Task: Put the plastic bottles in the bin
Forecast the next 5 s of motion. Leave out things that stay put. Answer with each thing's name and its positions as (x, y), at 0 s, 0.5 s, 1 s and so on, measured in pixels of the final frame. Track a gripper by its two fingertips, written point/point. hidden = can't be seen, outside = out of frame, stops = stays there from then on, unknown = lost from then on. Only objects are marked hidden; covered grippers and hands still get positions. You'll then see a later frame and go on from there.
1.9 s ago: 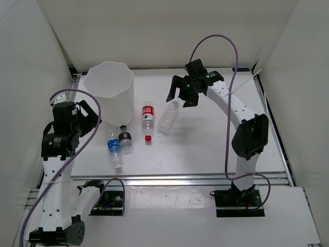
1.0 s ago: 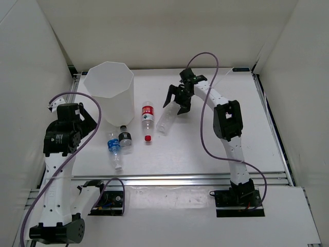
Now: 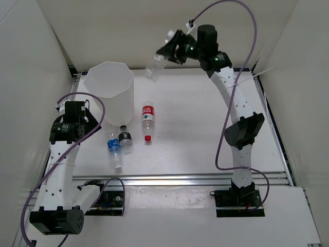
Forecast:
clear unlabelled bottle: (160, 57) (130, 56) (121, 73) hidden hidden hidden hidden hidden hidden hidden hidden
red-label bottle: (148, 121) (148, 121) (148, 121) (148, 121) (148, 121) (149, 120) (152, 111) (138, 46) (117, 70) hidden hidden
robot's left gripper: (78, 139)/(95, 128) (88, 139)/(105, 129) (88, 141)/(105, 132) (90, 143)/(106, 132) (89, 145)/(105, 134) (89, 151)/(105, 140) (91, 149)/(107, 138) (95, 142)/(110, 131) (92, 148)/(109, 138) (101, 157)/(115, 147) (101, 153)/(115, 142)
robot's right gripper: (157, 53)/(163, 58) (122, 48)/(129, 47) (118, 60)/(130, 57) (143, 52)/(156, 53) (149, 96)/(161, 102) (143, 112)/(154, 118) (152, 108)/(158, 112) (139, 39)/(144, 42) (108, 62)/(123, 59) (131, 58)/(150, 54) (147, 62)/(168, 54)

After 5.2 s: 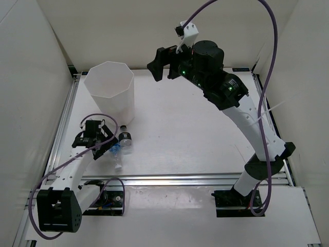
blue-label bottle: (115, 151) (113, 154) (84, 94) (88, 64) (116, 87) (118, 89) (116, 89) (116, 88) (117, 87) (117, 87) (120, 87)
small black-label bottle: (125, 139) (125, 139) (125, 139) (125, 139) (125, 139) (125, 139) (125, 136) (125, 135) (145, 103) hidden hidden
robot's left gripper: (102, 153)/(116, 143) (107, 156)/(115, 148) (83, 104)/(91, 94) (88, 72)/(100, 61) (89, 102)/(105, 92) (119, 140)/(134, 137) (118, 139)/(134, 136) (121, 144)/(131, 143) (143, 103)/(155, 102) (95, 62)/(113, 52) (91, 97)/(106, 86)
robot's right gripper: (148, 65)/(168, 57) (158, 72)/(179, 64) (164, 83)/(185, 75) (168, 87)/(188, 79) (183, 83)/(204, 77) (177, 89)/(197, 84) (175, 91)/(194, 85) (179, 93)/(198, 87) (180, 97)/(199, 91) (178, 98)/(196, 93) (194, 99)/(214, 100)

